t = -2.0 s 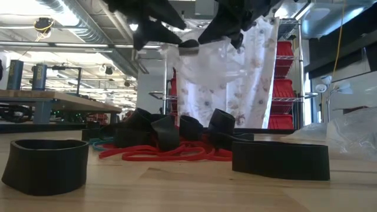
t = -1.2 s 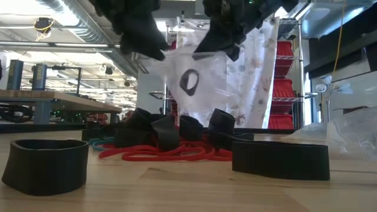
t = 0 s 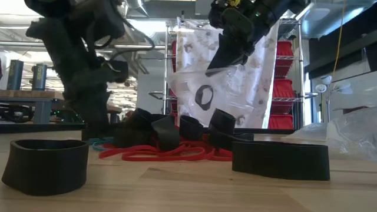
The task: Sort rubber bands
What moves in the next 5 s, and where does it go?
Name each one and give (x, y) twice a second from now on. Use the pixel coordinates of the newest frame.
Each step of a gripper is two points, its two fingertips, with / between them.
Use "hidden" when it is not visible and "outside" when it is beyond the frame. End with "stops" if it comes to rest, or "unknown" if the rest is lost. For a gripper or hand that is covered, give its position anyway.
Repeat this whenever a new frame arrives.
clear plastic zip bag: (209, 98) (204, 94) (192, 84) (192, 78) (191, 77) (192, 78) (197, 84) (199, 93) (201, 95) (203, 96) (204, 97)
wide black rubber band: (204, 97) (199, 95) (186, 82) (184, 74) (183, 81) (187, 95) (193, 101) (196, 109) (199, 116) (203, 124) (204, 127)
wide black rubber band: (95, 135) (141, 63) (183, 29) (183, 35) (181, 48) (181, 62) (187, 67) (194, 79) (198, 95) (203, 111) (204, 117)
wide black rubber band: (138, 122) (138, 122) (138, 122) (138, 122) (138, 122) (138, 122) (138, 122) (137, 122) (133, 120) (129, 118) (135, 107)
robot's left gripper: (108, 136)/(110, 136) (164, 63)/(164, 63) (192, 24)/(192, 24) (192, 23)/(192, 23) (189, 37)/(189, 37) (183, 63)/(183, 63) (180, 60)/(181, 55) (171, 40)/(170, 30) (148, 97)/(150, 89) (143, 118)/(146, 115) (154, 94)/(154, 94)
robot's right gripper: (207, 75)/(207, 75) (204, 70)/(204, 70) (194, 55)/(194, 55) (191, 44)/(191, 44) (190, 43)/(190, 43) (190, 49)/(190, 49) (190, 51)/(190, 51) (205, 73)/(205, 73) stops

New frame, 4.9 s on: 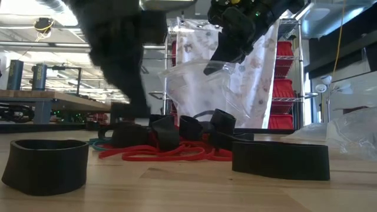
wide black rubber band: (130, 111) (167, 79) (201, 50) (193, 65) (186, 80) (192, 94) (198, 109) (201, 117) stops
wide black rubber band: (116, 131) (116, 131) (116, 131) (116, 131) (116, 131) (116, 131) (116, 131) (116, 131) (120, 130) (125, 129) (169, 44)
robot's left gripper: (147, 108)/(147, 108) (195, 26)/(195, 26) (205, 49)/(205, 49) (192, 70)/(192, 70) (183, 86)/(183, 86) (187, 65)/(190, 61) (186, 62)/(189, 57) (131, 87)/(128, 83) (118, 125)/(115, 127) (126, 127)/(126, 127) (168, 37)/(168, 37)
robot's right gripper: (206, 74)/(206, 74) (205, 72)/(205, 72) (205, 72)/(205, 72) (203, 69)/(203, 69) stops

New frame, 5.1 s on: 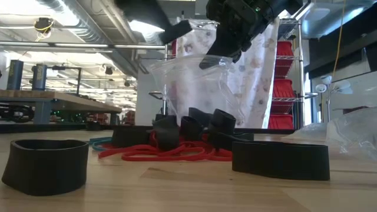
clear plastic zip bag: (198, 94) (198, 94) (198, 94) (198, 94) (196, 93) (192, 91) (188, 89) (192, 91) stops
wide black rubber band: (203, 127) (203, 127) (203, 127) (203, 127) (197, 125) (188, 121) (178, 116) (188, 121) (188, 122) (188, 122) (186, 119)
wide black rubber band: (204, 121) (204, 121) (204, 121) (204, 121) (199, 119) (190, 116) (181, 114) (194, 119) (194, 121) (194, 121) (192, 118)
wide black rubber band: (200, 117) (200, 117) (201, 117) (200, 119) (195, 117) (187, 114) (178, 110) (192, 116) (192, 118) (193, 117) (191, 115)
wide black rubber band: (176, 31) (189, 58) (194, 70) (188, 90) (181, 97) (175, 94) (168, 91) (178, 93) (178, 93) (179, 95) (176, 96)
wide black rubber band: (166, 123) (166, 123) (166, 123) (166, 123) (167, 116) (170, 104) (173, 92) (178, 76) (171, 111) (166, 121) (168, 112)
robot's left gripper: (173, 31)/(173, 31) (191, 57)/(191, 57) (182, 69)/(183, 69) (169, 48)/(168, 38) (164, 118)/(165, 118) (165, 132)/(165, 132) (171, 104)/(171, 104) (185, 51)/(185, 51) (197, 18)/(197, 18) (169, 77)/(169, 73) (164, 120)/(167, 118)

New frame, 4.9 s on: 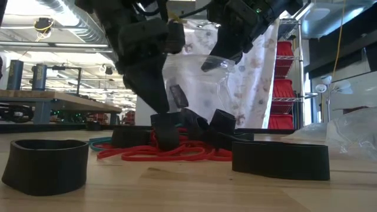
clear plastic zip bag: (194, 92) (186, 83) (190, 83) (194, 85) (195, 88) (195, 89) stops
wide black rubber band: (188, 122) (178, 110) (179, 112) (182, 117) (183, 118) stops
wide black rubber band: (194, 121) (183, 107) (190, 107) (198, 110) (200, 111) stops
wide black rubber band: (193, 118) (180, 103) (182, 108) (187, 115) (189, 117) stops
wide black rubber band: (179, 96) (166, 96) (171, 93) (178, 92) (180, 95) (180, 96) stops
wide black rubber band: (166, 121) (175, 79) (185, 35) (196, 32) (194, 56) (199, 81) (217, 115) stops
wide black rubber band: (131, 137) (131, 137) (131, 137) (131, 137) (131, 137) (131, 137) (131, 137) (132, 129) (146, 90) (191, 42) (193, 50)
robot's left gripper: (165, 114)/(167, 112) (173, 108)/(173, 108) (192, 25)/(192, 25) (199, 25)/(199, 25) (190, 59)/(190, 59) (180, 47)/(182, 41) (137, 71)/(130, 64) (132, 137)/(121, 141) (153, 65)/(152, 65) (203, 18)/(203, 18) (195, 56)/(195, 56)

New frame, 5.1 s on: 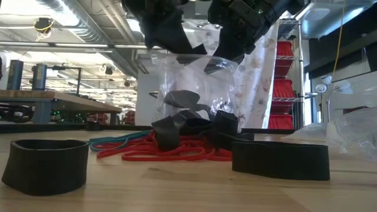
wide black rubber band: (181, 99) (181, 99) (183, 100) (184, 101) (182, 104) (180, 105) (180, 106) stops
wide black rubber band: (191, 54) (191, 44) (200, 86) (207, 121) (207, 122) (207, 122) (208, 122) (210, 122) (210, 127) (210, 131) (210, 131)
wide black rubber band: (166, 133) (166, 133) (166, 133) (166, 134) (166, 134) (164, 134) (166, 134) (173, 134) (177, 125) (188, 71) (201, 31)
robot's left gripper: (193, 60)/(194, 59) (191, 33)/(195, 22) (177, 34)/(175, 22) (177, 114)/(166, 118) (168, 140)/(165, 141) (177, 63)/(177, 63) (169, 109)/(157, 115) (170, 127)/(156, 137) (185, 125)/(184, 126) (195, 55)/(195, 55) (206, 31)/(206, 31)

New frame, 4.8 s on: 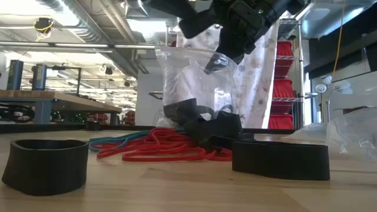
clear plastic zip bag: (197, 90) (197, 90) (198, 91) (198, 91) (196, 88) (200, 89) (209, 96) stops
wide black rubber band: (186, 120) (186, 120) (189, 118) (190, 117) (188, 116) (191, 118) (199, 122) stops
wide black rubber band: (203, 114) (203, 114) (205, 111) (205, 111) (204, 112) (209, 114) (219, 119) stops
wide black rubber band: (187, 112) (187, 112) (189, 111) (190, 111) (190, 113) (195, 116) (203, 122) stops
wide black rubber band: (180, 108) (180, 108) (182, 107) (182, 108) (182, 112) (186, 114) (196, 121) stops
wide black rubber band: (224, 115) (224, 115) (223, 110) (222, 107) (222, 107) (227, 109) (234, 114) stops
wide black rubber band: (199, 24) (204, 42) (197, 59) (193, 65) (192, 72) (193, 95) (203, 105) stops
wide black rubber band: (199, 128) (199, 128) (199, 128) (199, 128) (199, 128) (199, 128) (199, 128) (198, 130) (198, 102) (201, 69) (206, 51)
robot's left gripper: (200, 22)/(200, 22) (205, 41)/(205, 41) (194, 61)/(194, 61) (190, 60)/(193, 55) (180, 38)/(180, 29) (191, 37)/(190, 28) (200, 94)/(206, 89) (196, 125)/(202, 125) (204, 107)/(204, 107) (205, 35)/(205, 35) (211, 50)/(211, 50)
robot's right gripper: (206, 72)/(206, 72) (207, 73)/(207, 73) (206, 72)/(206, 72) (200, 57)/(200, 57) (205, 62)/(205, 63) (208, 66)/(208, 66) (215, 73)/(215, 73) stops

